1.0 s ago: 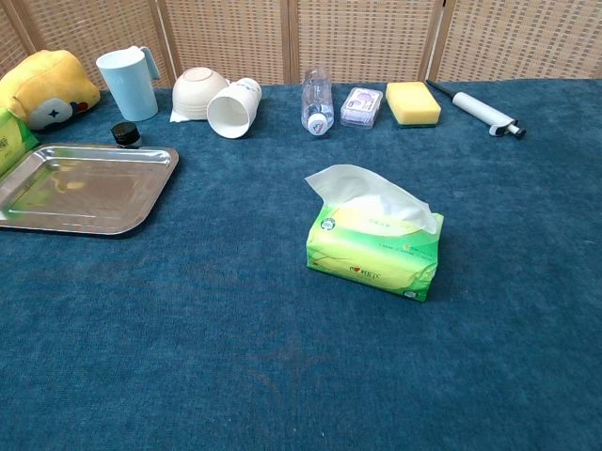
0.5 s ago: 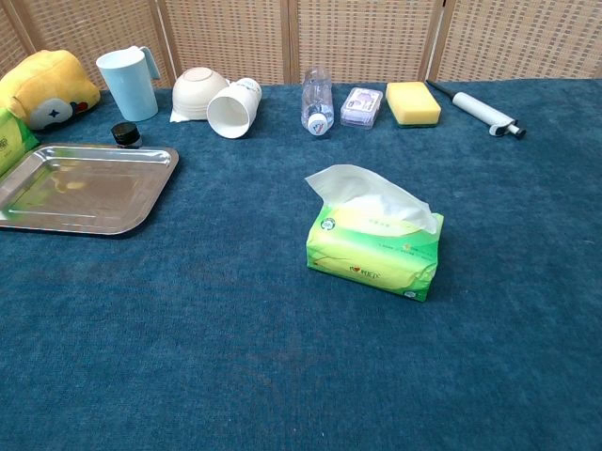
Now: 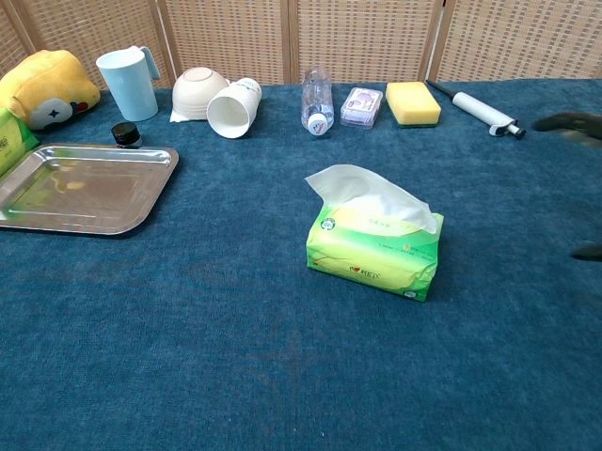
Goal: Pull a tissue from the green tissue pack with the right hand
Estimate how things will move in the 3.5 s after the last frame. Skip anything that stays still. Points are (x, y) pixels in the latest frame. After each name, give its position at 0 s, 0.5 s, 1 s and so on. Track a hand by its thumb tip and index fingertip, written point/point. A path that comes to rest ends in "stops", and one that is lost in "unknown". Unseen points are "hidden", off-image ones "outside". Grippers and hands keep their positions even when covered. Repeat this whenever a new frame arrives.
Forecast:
white tissue: (375, 198) (375, 198) (379, 190) (379, 144) (424, 62) (475, 141) (482, 196) (482, 208)
five-fingered robot hand: (572, 255)/(534, 126) (449, 236)/(417, 123) (395, 194)/(384, 143) (381, 108)/(385, 72) outside (493, 129)/(490, 105) (517, 185)/(480, 100) (571, 192)/(526, 75)

